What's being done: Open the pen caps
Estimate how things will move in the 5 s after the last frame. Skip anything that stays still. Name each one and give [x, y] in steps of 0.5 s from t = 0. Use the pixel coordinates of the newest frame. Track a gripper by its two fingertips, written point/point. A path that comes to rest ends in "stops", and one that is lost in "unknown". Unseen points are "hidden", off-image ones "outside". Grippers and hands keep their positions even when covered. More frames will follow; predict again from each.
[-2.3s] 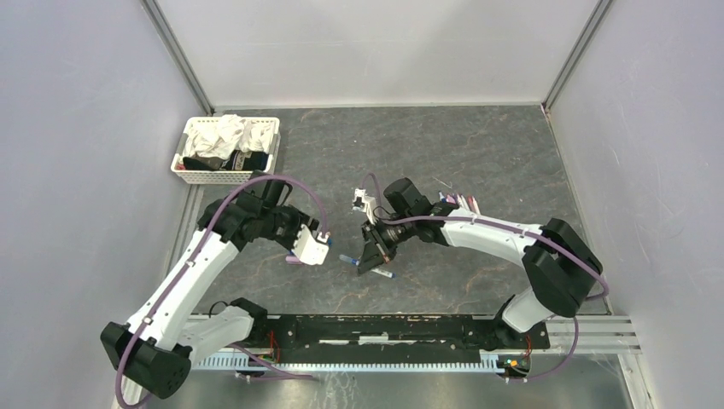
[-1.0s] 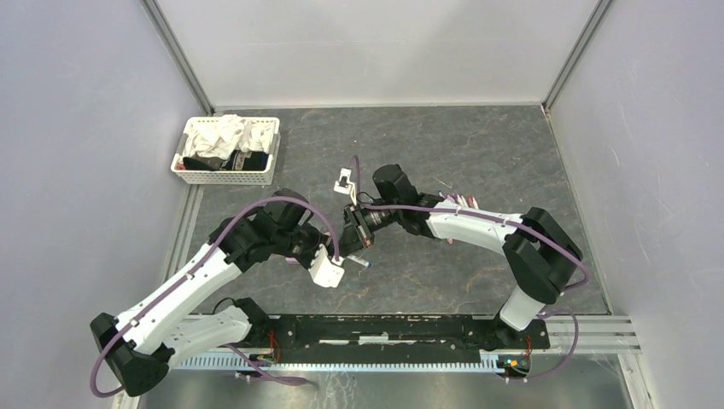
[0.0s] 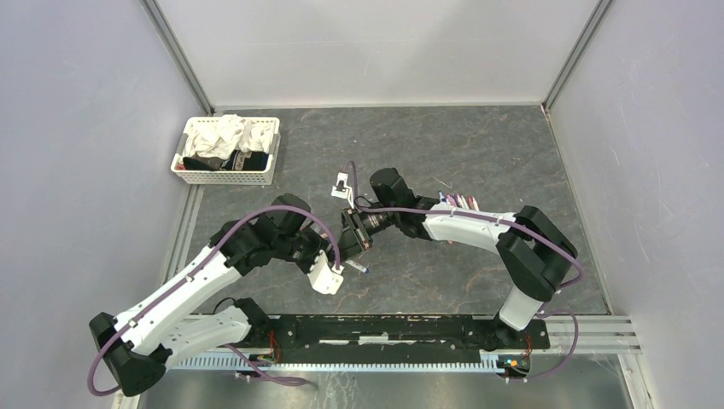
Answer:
white marker pen with blue tip: [344, 259] [343, 261] [345, 264] [347, 267] [347, 266] [346, 264] [346, 264] [346, 263] [345, 254] [388, 289] [364, 264]
robot's left gripper: [331, 246]/[330, 248] [332, 239]/[326, 250] [331, 246]/[330, 248] [334, 248]/[332, 250] [337, 245]/[333, 253] [333, 247]/[331, 250] [333, 246]/[331, 249] [334, 248]/[332, 250] [323, 237]/[322, 240] [308, 210]/[308, 210] [339, 235]/[326, 258]
robot's right gripper: [332, 264]/[333, 263] [332, 266]/[332, 265] [329, 265]/[329, 264] [333, 268]/[334, 268] [333, 269]/[334, 268] [330, 267]/[331, 266] [331, 266]/[331, 266] [330, 265]/[330, 265] [332, 259]/[332, 259] [381, 295]/[381, 295] [347, 263]/[347, 263]

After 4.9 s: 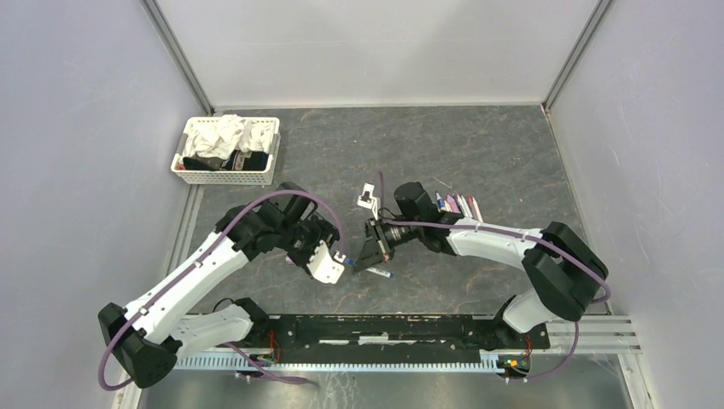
white marker pen with blue tip: [366, 267] [351, 254] [349, 253] [342, 246] [362, 242] [349, 245] [347, 248] [383, 266] [404, 262] [413, 227] [417, 224]
robot's left gripper: [334, 231]/[321, 254] [343, 240]/[337, 250] [340, 242]/[339, 244] [330, 236]/[329, 238] [344, 229]/[343, 231] [337, 229]/[336, 231] [331, 232]/[329, 234] [282, 188]/[281, 191] [324, 208]/[323, 210] [333, 224]/[333, 226] [330, 233]/[331, 237]
robot's right gripper: [354, 270]/[354, 269] [337, 256]/[337, 256] [334, 260]/[336, 260] [326, 253]/[326, 252] [353, 251]/[353, 250] [340, 252]/[340, 251] [328, 257]/[329, 256] [393, 288]/[394, 288] [381, 267]/[381, 266] [401, 225]/[402, 225] [410, 221]/[413, 220]

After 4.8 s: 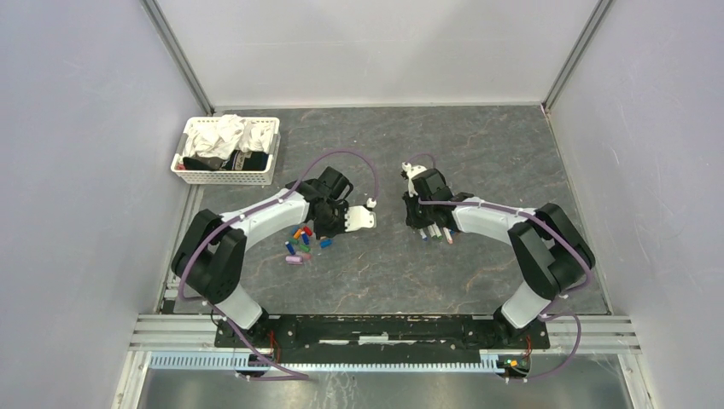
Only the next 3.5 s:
blue pen cap: [325, 243] [325, 248] [322, 258] [320, 264] [319, 269] stops
robot's left gripper: [332, 233]/[332, 235] [330, 229]/[331, 240] [318, 185]/[328, 212] [262, 176]/[288, 190] [272, 195]/[297, 203] [274, 195]/[300, 203] [268, 195]/[295, 202] [264, 190]/[293, 195]
robot's right gripper: [409, 221]/[411, 221] [412, 219]/[418, 217] [413, 212]/[425, 208] [466, 184]/[500, 186] [512, 210]/[544, 222] [511, 218]/[543, 230] [499, 194]/[533, 201] [496, 196]/[530, 200]

